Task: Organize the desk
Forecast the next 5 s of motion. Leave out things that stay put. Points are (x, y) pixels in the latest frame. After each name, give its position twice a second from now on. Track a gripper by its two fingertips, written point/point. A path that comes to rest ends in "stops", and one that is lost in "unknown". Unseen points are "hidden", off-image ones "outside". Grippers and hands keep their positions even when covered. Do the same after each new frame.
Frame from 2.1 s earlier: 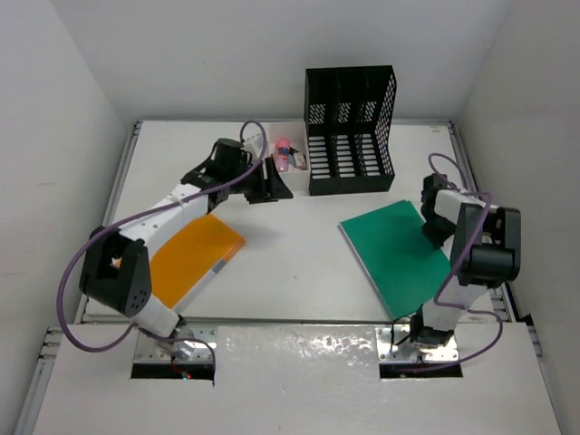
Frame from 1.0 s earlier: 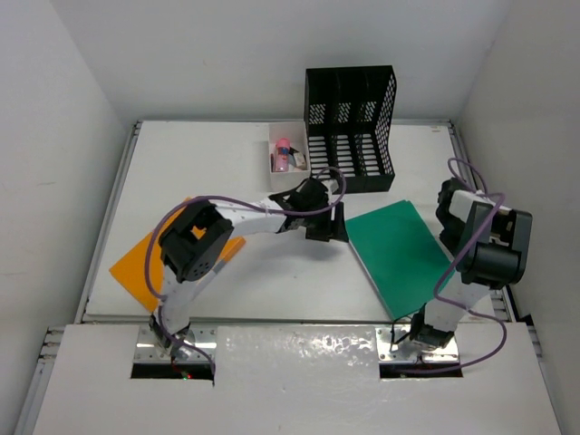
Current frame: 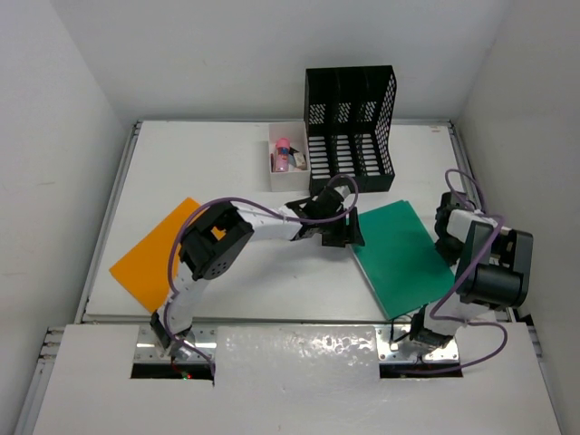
green folder: (402, 255) (400, 263) (398, 262) (394, 264) (405, 260) (414, 259) (416, 259) (407, 258) (386, 243) (377, 237) (376, 243)
robot's left gripper: (346, 246)/(363, 245) (351, 243)/(368, 240) (351, 241)/(368, 238) (349, 242)/(366, 240) (349, 251)/(365, 248) (367, 248)/(381, 246) (362, 251)/(375, 250) (363, 244)/(365, 244) (362, 212)/(365, 212) (356, 196)/(359, 196) (347, 206)/(349, 206)
robot's right gripper: (448, 266)/(449, 267) (436, 261)/(437, 262) (435, 261)/(435, 261) (429, 256)/(430, 257) (414, 228)/(414, 229) (380, 234)/(381, 235) (374, 241)/(375, 242) (376, 241)/(376, 242) (391, 229)/(406, 244) (395, 228)/(413, 243) (426, 246)/(427, 247)

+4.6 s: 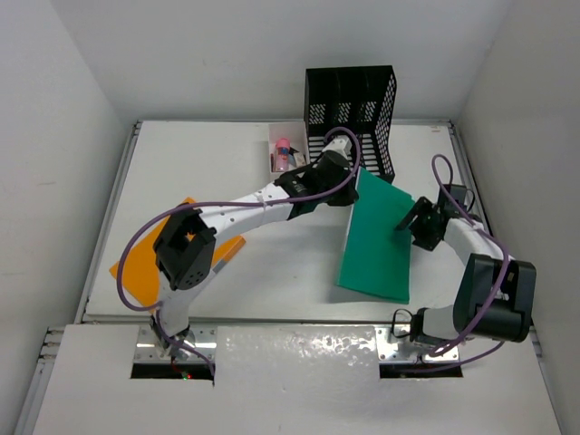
green folder: (377, 237) (376, 243) (377, 242) (380, 249) (384, 253) (380, 254) (376, 245) (365, 201) (335, 109) (316, 87) (317, 98)
robot's left gripper: (355, 197)/(358, 197) (346, 207)/(348, 207) (349, 205)/(351, 205) (356, 212)/(358, 212) (361, 214)/(367, 214) (358, 219)/(364, 220) (361, 215)/(364, 215) (375, 197)/(377, 197) (329, 80)/(333, 81) (309, 61)/(313, 61) (307, 82)/(311, 82)
robot's right gripper: (397, 229)/(412, 241) (433, 251)/(434, 252) (421, 254)/(421, 254) (412, 242)/(412, 243) (411, 238)/(412, 238) (412, 235)/(413, 236) (410, 235)/(413, 238) (419, 225)/(437, 244) (414, 222)/(433, 241) (411, 224)/(429, 243) (409, 227)/(428, 246)

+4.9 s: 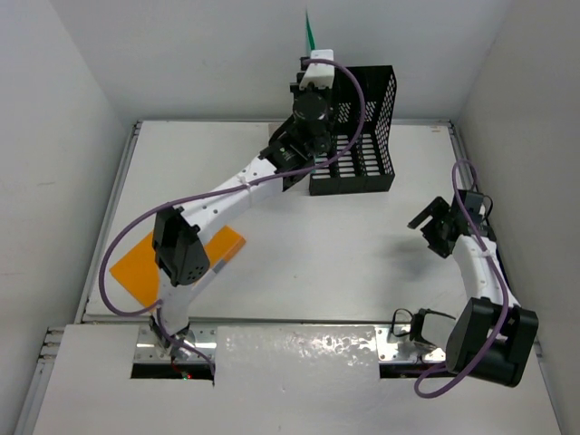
green folder: (317, 96) (318, 106) (318, 108) (316, 110) (317, 110) (320, 109) (321, 113) (321, 120) (333, 121) stops
robot's left gripper: (307, 78)/(312, 78) (312, 95)/(316, 95) (314, 100)/(318, 100) (311, 108)/(314, 108) (315, 109)/(319, 108) (321, 107)/(325, 106) (321, 118)/(326, 117) (304, 114)/(327, 112) (270, 80)/(299, 71) (225, 149)/(254, 137) (189, 214)/(208, 213)
robot's right gripper: (410, 226)/(428, 244) (408, 232)/(426, 251) (404, 233)/(422, 252) (402, 234)/(419, 252) (399, 235)/(417, 252) (398, 234)/(416, 252) (398, 234)/(416, 252) (397, 234)/(414, 251) (396, 230)/(413, 247) (379, 225)/(396, 236) (307, 236)/(325, 237)

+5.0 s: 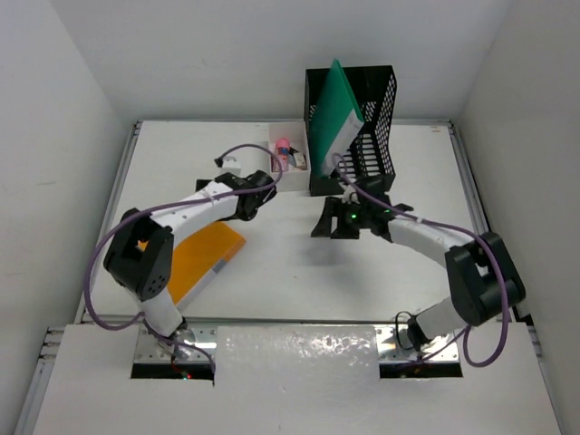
orange folder: (178, 257) (178, 257) (178, 257) (180, 257) (181, 257) (180, 257) (181, 252) (185, 243) (202, 211) (280, 172) (301, 114)
robot's left gripper: (191, 212)/(212, 211) (145, 227)/(147, 227) (142, 235)/(144, 234) (158, 247)/(160, 246) (182, 240)/(183, 239) (182, 238)/(184, 237) (185, 236)/(187, 236) (170, 163)/(181, 158) (141, 150)/(157, 141) (123, 154)/(141, 143) (124, 168)/(143, 156)
robot's right gripper: (312, 234)/(330, 236) (267, 248)/(285, 249) (237, 254)/(255, 257) (241, 252)/(258, 259) (239, 248)/(253, 257) (224, 246)/(233, 251) (213, 244)/(217, 245) (220, 231)/(221, 231) (224, 202)/(225, 202) (285, 165)/(286, 165) (310, 116)/(312, 116)

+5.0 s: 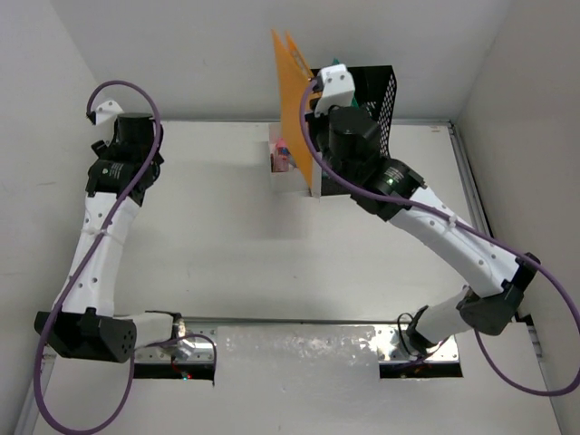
orange folder: (301, 113) (334, 94) (338, 96) (324, 106) (325, 106) (332, 119) (334, 119) (335, 119) (337, 119) (343, 119) (346, 120)
robot's left gripper: (125, 168)/(143, 156) (128, 170)/(147, 159) (130, 171)/(148, 160) (132, 176)/(150, 166) (135, 176)/(154, 167) (138, 177)/(155, 168) (137, 177)/(155, 168) (147, 175)/(158, 169) (192, 173)/(197, 172) (188, 173)/(193, 172) (186, 172)/(192, 171)
robot's right gripper: (313, 113)/(315, 112) (351, 88)/(353, 88) (360, 98)/(362, 98) (334, 103)/(335, 103) (330, 103)/(334, 103) (338, 96)/(350, 95) (339, 98)/(353, 98) (331, 94)/(334, 94) (337, 107)/(365, 105) (351, 76)/(377, 77) (356, 57)/(383, 57)

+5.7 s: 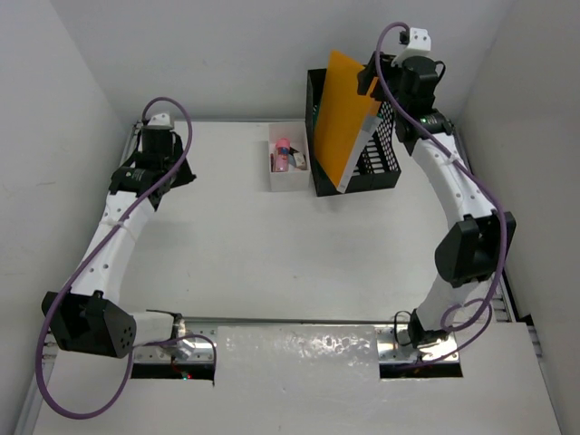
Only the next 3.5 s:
orange folder: (347, 120) (344, 118) (342, 117) (343, 113) (341, 106) (340, 114) (339, 120) (339, 120)
robot's left gripper: (184, 173)/(190, 172) (181, 174)/(187, 172) (182, 173)/(188, 171) (183, 175)/(189, 173) (182, 182)/(188, 180) (181, 185)/(188, 183) (180, 183)/(191, 179) (186, 189)/(200, 184)
robot's right gripper: (362, 73)/(386, 76) (356, 83)/(359, 84) (361, 88)/(362, 89) (362, 85)/(363, 85) (363, 81)/(364, 81) (345, 88)/(360, 86) (353, 64)/(378, 60) (421, 123)/(461, 135)

